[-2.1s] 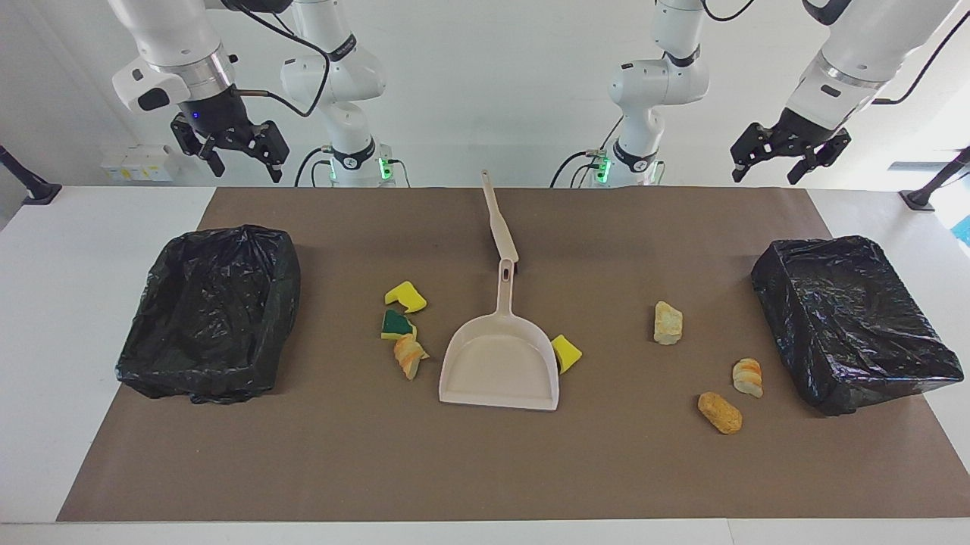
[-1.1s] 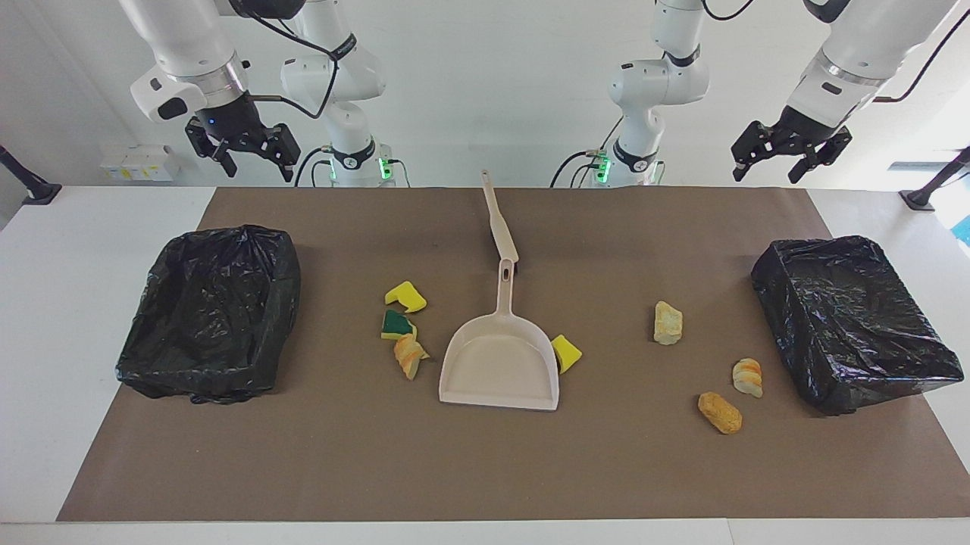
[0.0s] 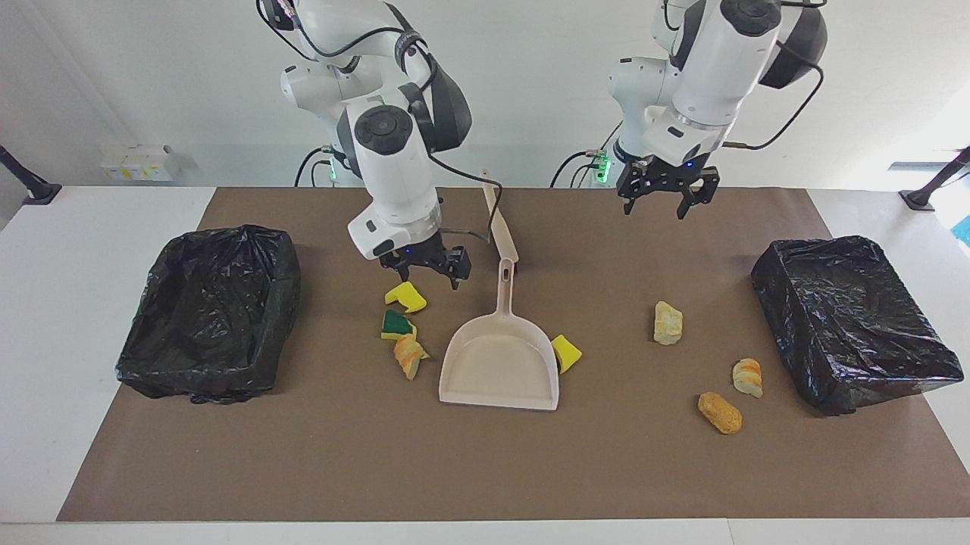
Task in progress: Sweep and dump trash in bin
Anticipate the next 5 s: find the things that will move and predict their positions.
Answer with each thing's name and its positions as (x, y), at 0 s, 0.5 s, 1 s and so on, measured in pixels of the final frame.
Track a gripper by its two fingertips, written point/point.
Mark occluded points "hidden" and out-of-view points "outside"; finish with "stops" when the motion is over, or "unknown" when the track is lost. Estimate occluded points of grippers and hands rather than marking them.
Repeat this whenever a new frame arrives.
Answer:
beige dustpan: (500, 354) (500, 354) (500, 354) (500, 354) (500, 354) (496, 356) (481, 352) (449, 345) (461, 330) (473, 315) (488, 311)
beige hand brush: (500, 227) (500, 227) hidden hidden hidden hidden hidden (509, 233) (538, 247) (567, 260) (644, 306)
robot's left gripper: (628, 213)/(677, 216) (577, 232)/(620, 233) (531, 233)/(568, 234) (510, 220)/(546, 222) (485, 202)/(520, 203) (477, 206)/(511, 203) (473, 206)/(502, 202) (483, 207)/(492, 206) (496, 209)/(505, 206) (541, 232)/(551, 229) (618, 275)/(629, 272)
robot's right gripper: (408, 278)/(454, 285) (444, 283)/(487, 291) (476, 285)/(516, 293) (481, 284)/(521, 292) (492, 290)/(518, 293) (494, 294)/(508, 296) (479, 282)/(494, 279) (388, 287)/(403, 281) (381, 300)/(391, 289) (405, 298)/(410, 285) (427, 298)/(430, 285)

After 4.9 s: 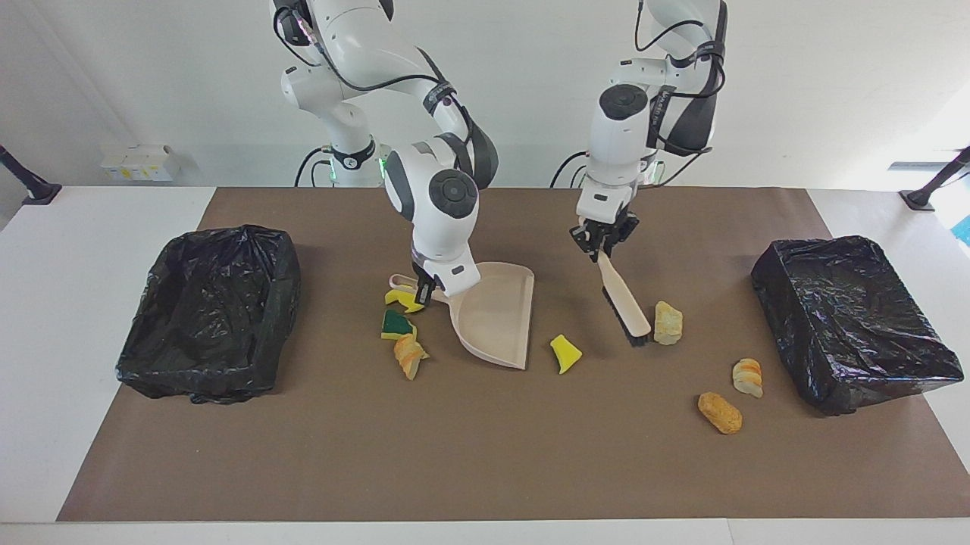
beige hand brush: (620, 292) (700, 340) (747, 384) (677, 358) (657, 335) (743, 345) (755, 369) (699, 359) (684, 335) (714, 317) (670, 300)
pale bread chunk: (667, 322) (667, 322) (667, 322) (667, 322) (667, 322) (667, 322) (667, 322) (664, 320) (650, 308) (647, 306) (636, 306)
striped bread piece: (747, 377) (747, 377) (747, 377) (747, 377) (747, 377) (747, 377) (740, 375) (705, 363) (663, 342) (655, 338) (643, 338)
oval golden bread roll: (720, 412) (720, 412) (719, 412) (702, 401) (694, 395) (694, 395) (687, 393) (659, 383) (627, 365) stops
robot's left gripper: (595, 261)/(605, 258) (678, 299)/(691, 297) (742, 342)/(756, 344) (710, 339)/(723, 343) (655, 294)/(667, 298) (749, 304)/(762, 305) (757, 336)/(770, 338) (691, 323)/(703, 326) (678, 293)/(691, 297) (710, 286)/(722, 286) (655, 267)/(666, 266)

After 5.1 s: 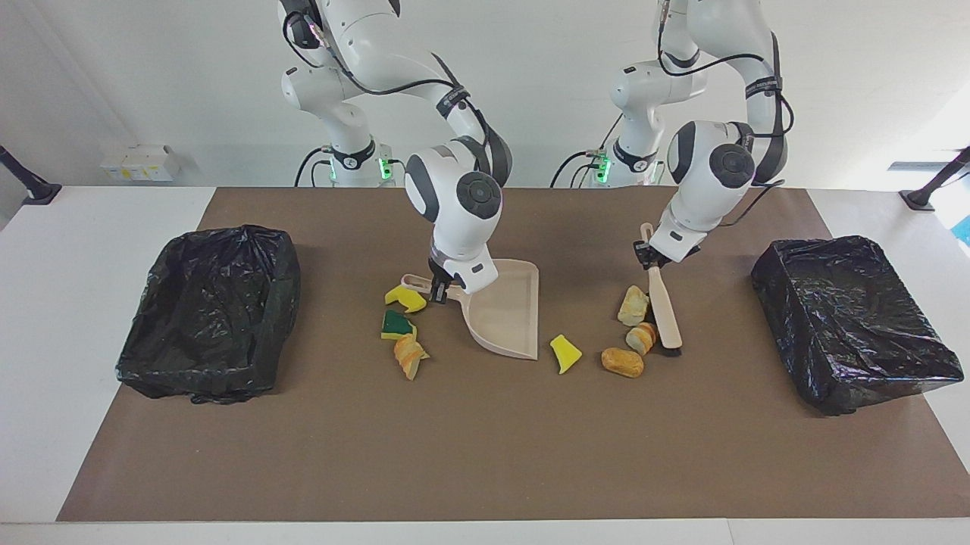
beige hand brush: (661, 297) (626, 305) (632, 316) (649, 341) (590, 328) (549, 300) (591, 283) (611, 282) (582, 281) (563, 280) (566, 284)
yellow sponge piece: (565, 354) (565, 354) (565, 354) (565, 354) (529, 333) (486, 324) (485, 323) (488, 315) (487, 306) (486, 299) (484, 293)
pale bread chunk: (634, 306) (599, 307) (591, 307) (591, 307) (590, 304) (583, 304) (582, 304) (582, 304) (557, 299) (529, 291) (517, 286)
striped bread piece: (641, 338) (609, 343) (596, 344) (596, 344) (562, 329) (524, 311) (522, 304) (523, 297) (516, 286) (505, 277) (497, 273)
oval golden bread roll: (621, 362) (614, 371) (615, 377) (615, 377) (558, 355) (519, 342) (523, 335) (527, 326) (522, 318) (513, 313) (505, 313)
robot's left gripper: (647, 268)/(657, 267) (615, 276)/(626, 276) (636, 283)/(647, 285) (663, 308)/(674, 311) (592, 299)/(603, 302) (546, 266)/(556, 269) (570, 253)/(580, 251) (588, 258)/(597, 255) (575, 256)/(585, 254) (522, 237)/(532, 238) (545, 251)/(555, 251)
robot's right gripper: (435, 296)/(438, 284) (434, 295)/(438, 283) (434, 295)/(438, 283) (434, 294)/(438, 283) (434, 294)/(439, 282) (434, 293)/(439, 282) (438, 298)/(441, 286) (440, 295)/(442, 283) (443, 278)/(446, 266) stops

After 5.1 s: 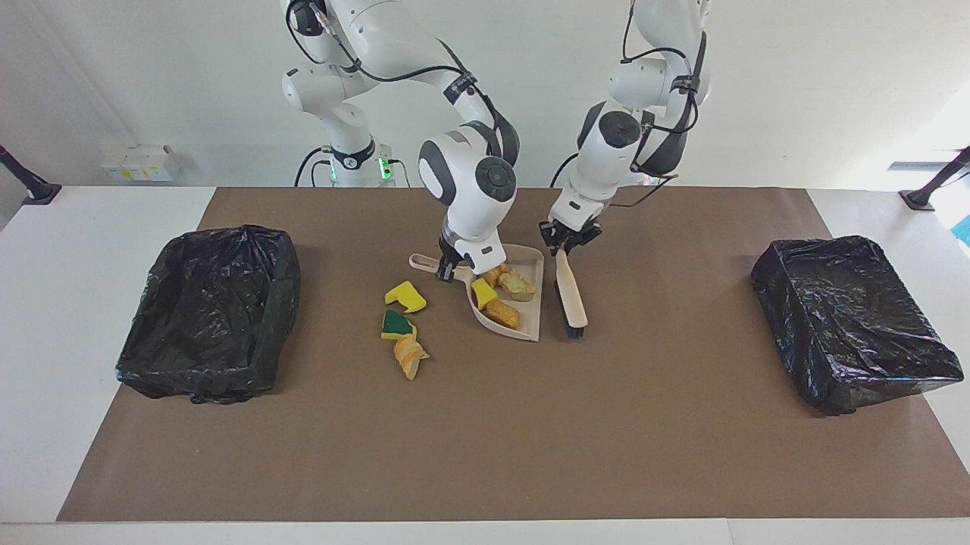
beige dustpan: (499, 289) (471, 295) (367, 287) (241, 273) (130, 261) (124, 269) (117, 269) (113, 271) (111, 272) (112, 274) (105, 270)
beige hand brush: (567, 285) (589, 286) (558, 259) (529, 237) (515, 227) stops
yellow sponge piece: (483, 292) (449, 298) (342, 285) (217, 268) (110, 255) (133, 265) (141, 266) (142, 267) (142, 268) (148, 269) (162, 289)
pale bread chunk: (515, 285) (488, 294) (384, 286) (263, 272) (160, 261) (176, 271) (217, 279) (230, 280) stops
striped bread piece: (496, 272) (468, 278) (374, 267) (255, 251) (149, 240) (162, 248) (175, 250) (183, 263) (192, 285) stops
oval golden bread roll: (503, 313) (465, 323) (345, 315) (215, 299) (113, 287) (147, 300) (196, 309) (216, 317) stops
robot's left gripper: (554, 256)/(564, 256) (576, 259)/(586, 258) (542, 232)/(552, 231) (507, 206)/(516, 205) (495, 205)/(519, 204) (536, 229)/(572, 224) (600, 253)/(641, 252) (666, 229)/(712, 233) (706, 200)/(756, 201) (716, 191)/(767, 191) (718, 186)/(769, 187)
robot's right gripper: (441, 276)/(444, 264) (416, 275)/(422, 264) (305, 254)/(317, 243) (151, 226)/(166, 216) (38, 218)/(52, 207) (33, 238)/(43, 225) (29, 238)/(39, 225) (22, 240)/(31, 226) (13, 240)/(20, 225) (21, 240)/(27, 225) (21, 235)/(27, 219)

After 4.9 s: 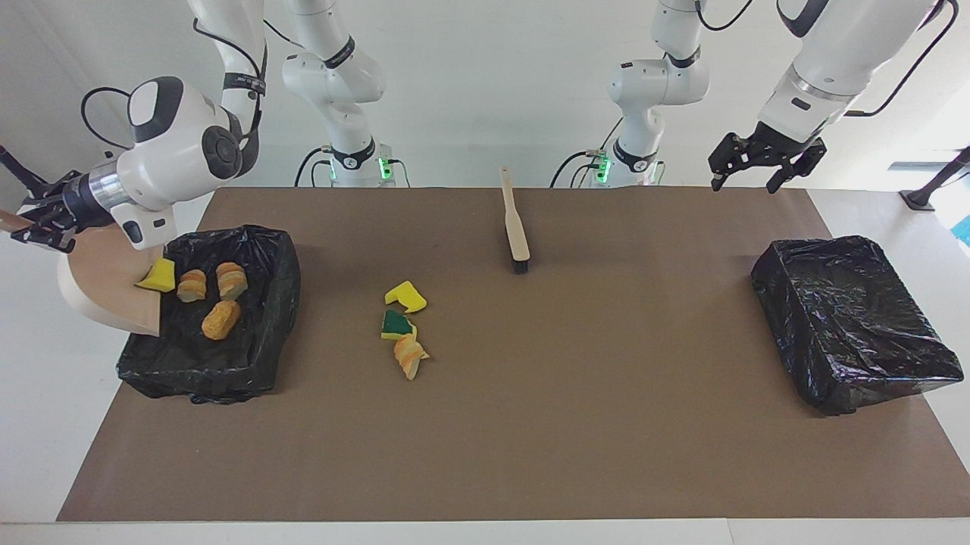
beige dustpan: (106, 274) (109, 258) (192, 230) (323, 276) (430, 309) (507, 336) (529, 345) stops
yellow sponge piece: (158, 277) (173, 313) stops
robot's left gripper: (718, 187)/(770, 189) (721, 182)/(772, 183) (728, 182)/(779, 183) (728, 182)/(779, 183) (728, 182)/(779, 183) (728, 182)/(779, 183) (727, 182)/(779, 183) (726, 182)/(777, 183) (693, 193)/(745, 197) (648, 221)/(697, 228) (643, 230)/(690, 238)
robot's right gripper: (19, 237)/(25, 221) (15, 215)/(24, 199) (115, 165)/(133, 156) (280, 206)/(297, 202) (416, 245)/(432, 243) (494, 274)/(508, 273) (514, 282)/(528, 281) (515, 291)/(528, 290) (488, 247)/(530, 244) (476, 183)/(516, 178) (478, 176)/(514, 169)

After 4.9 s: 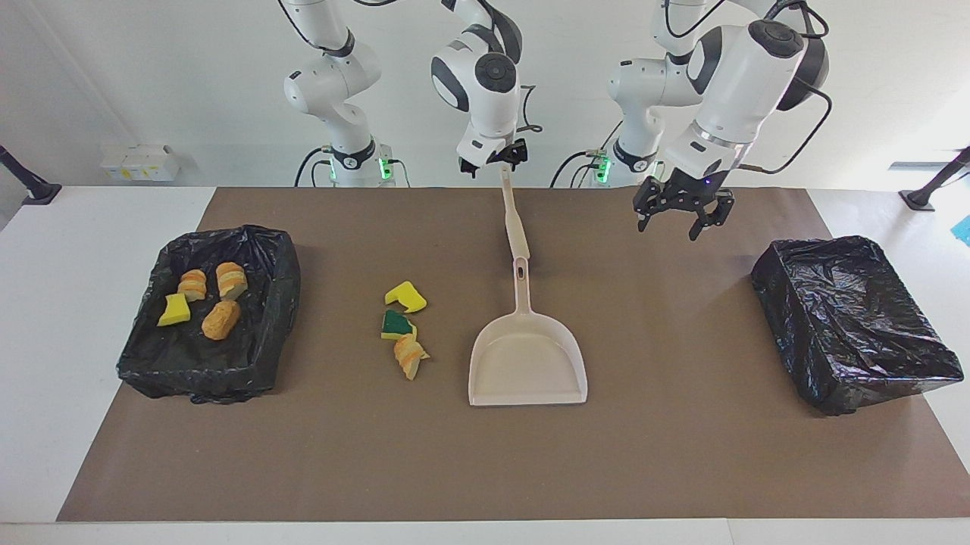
beige dustpan: (527, 353) (527, 353) (527, 353) (527, 353) (527, 353) (522, 355) (544, 357) (552, 345) (542, 325) (532, 314) (523, 302)
beige hand brush: (514, 226) (514, 226) (513, 226) (502, 223) (468, 219) (410, 235) (374, 271) (375, 292) (408, 288) (438, 279) (468, 269)
notched yellow sponge piece: (405, 297) (405, 297) (405, 297) (405, 297) (405, 297) (405, 297) (405, 297) (413, 295) (436, 291) (467, 285) (498, 279)
green and yellow sponge piece: (397, 325) (397, 325) (397, 325) (397, 325) (397, 325) (397, 325) (397, 325) (407, 323) (432, 317) (461, 311) (490, 305)
robot's left gripper: (643, 230)/(690, 237) (618, 244)/(664, 252) (528, 284)/(572, 291) (502, 284)/(543, 288) (504, 285)/(537, 287) (515, 288)/(528, 289) (552, 294)/(567, 298) (592, 280)/(605, 289) (594, 266)/(603, 276) (597, 265)/(602, 276) (587, 264)/(592, 276)
robot's right gripper: (475, 175)/(511, 169) (488, 183)/(521, 178) (499, 187)/(513, 185) (497, 191)/(507, 190) (464, 175)/(474, 174) (408, 188)/(419, 188) (339, 227)/(351, 227) (359, 249)/(370, 249) (414, 243)/(425, 243) (434, 238)/(444, 238) (470, 225)/(480, 225)

